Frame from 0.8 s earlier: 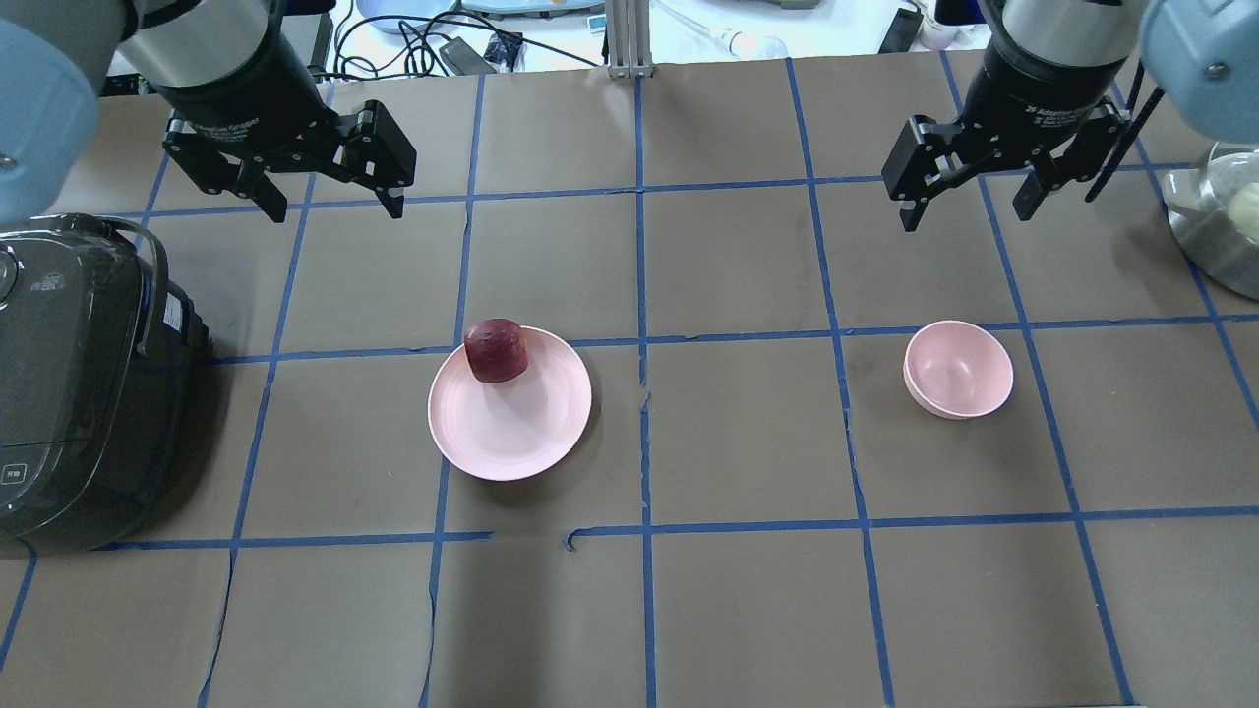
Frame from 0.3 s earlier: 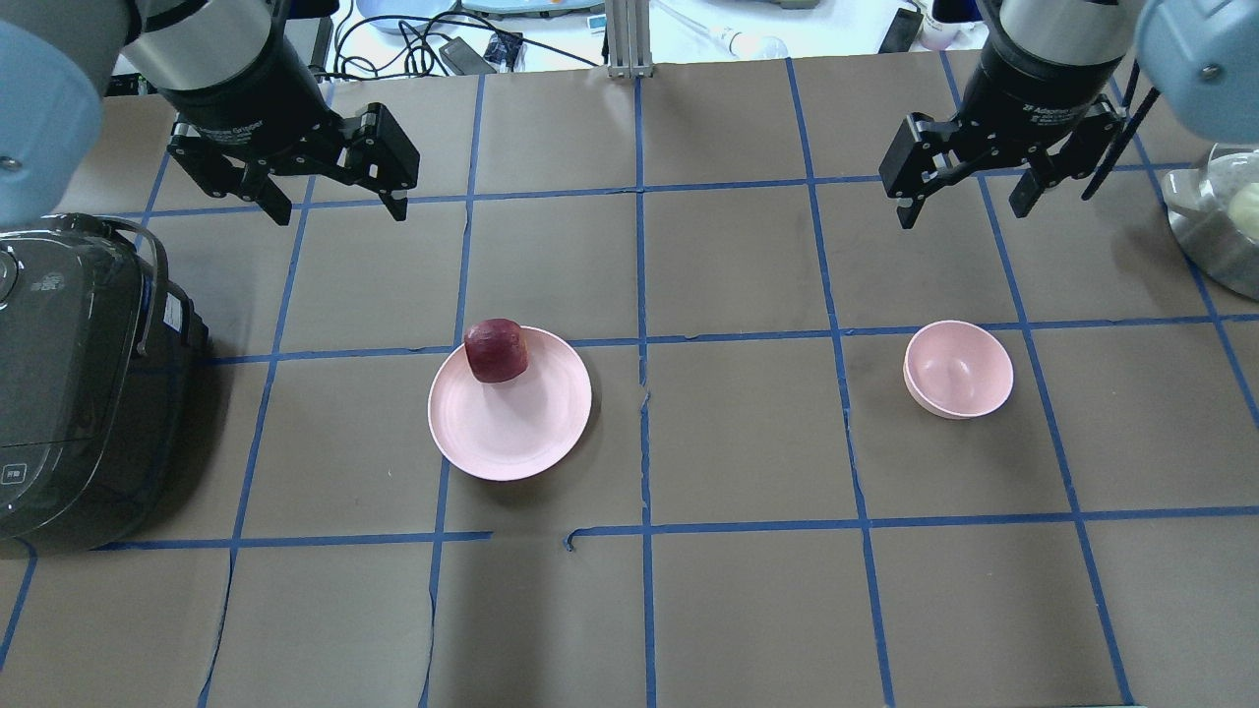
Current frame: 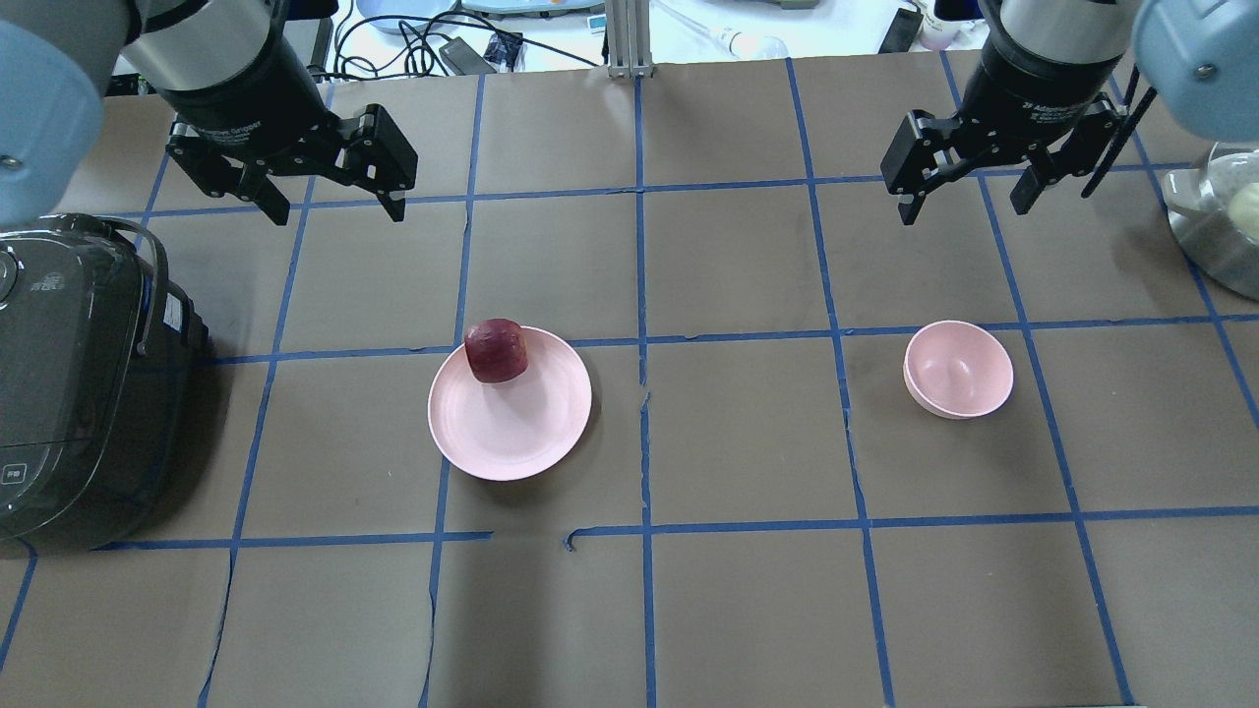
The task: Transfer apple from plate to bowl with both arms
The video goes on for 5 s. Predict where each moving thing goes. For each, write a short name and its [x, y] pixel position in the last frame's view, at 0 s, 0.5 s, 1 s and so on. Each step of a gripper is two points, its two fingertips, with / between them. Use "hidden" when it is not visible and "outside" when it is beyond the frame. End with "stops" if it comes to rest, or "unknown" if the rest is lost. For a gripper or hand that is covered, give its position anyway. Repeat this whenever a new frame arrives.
small pink bowl: [958, 370] [958, 370] [958, 370] [958, 370] [958, 370] [958, 370] [958, 370] [958, 370] [958, 370] [934, 342] [840, 342]
robot's left gripper: [292, 218]/[397, 213] [305, 221]/[408, 212] [316, 226]/[419, 208] [378, 248]/[470, 239] [410, 265]/[494, 258] [387, 245]/[480, 237] [430, 280]/[510, 274] [449, 333]/[523, 322] [466, 338]/[532, 323] stops
robot's right gripper: [910, 214]/[1014, 205] [941, 210]/[1046, 205] [942, 218]/[1046, 213] [939, 226]/[1041, 221] [957, 227]/[1055, 217] [1006, 251]/[1091, 238] [985, 307]/[1060, 296] [963, 347]/[1032, 338] [964, 360]/[1012, 353] [981, 337]/[984, 337] [875, 321]/[879, 320]

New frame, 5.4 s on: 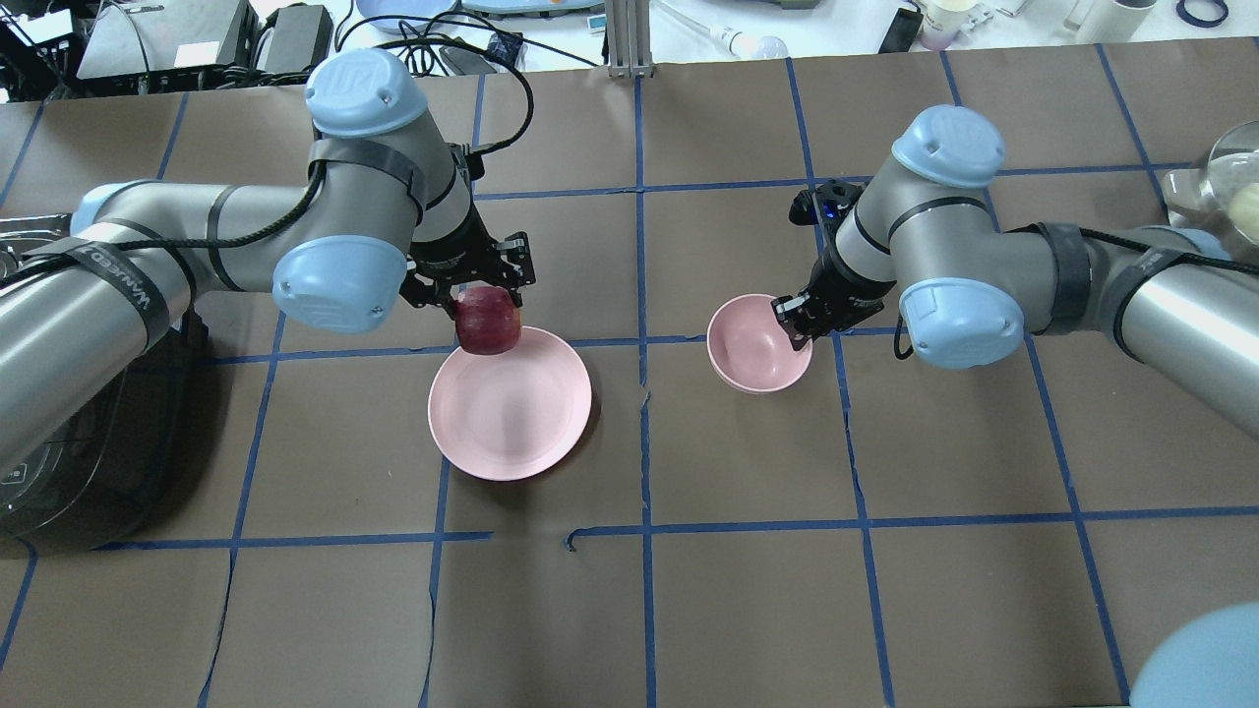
dark red apple: [488, 321] [454, 299] [460, 291] [560, 308] [682, 335] [736, 367] [742, 370] [740, 370] [739, 367] stops
small pink bowl: [759, 342] [746, 366] stops
robot's left gripper: [459, 312]/[515, 300] [424, 287]/[484, 279] [426, 279]/[486, 272] [518, 278]/[580, 277] [656, 317]/[719, 317] [712, 349]/[772, 346] [713, 353]/[771, 347] [701, 342]/[779, 334] [640, 316]/[719, 302] [491, 279]/[573, 260] [312, 236]/[408, 227]
robot's right gripper: [801, 341]/[804, 340] [788, 368]/[792, 367] [777, 340]/[837, 338] [840, 256]/[922, 253] [917, 203]/[1015, 198] [929, 185]/[1032, 181] [937, 164]/[1042, 160] [937, 156]/[1043, 151] [940, 155]/[1046, 150] [902, 169]/[1010, 165] [860, 189]/[967, 183]

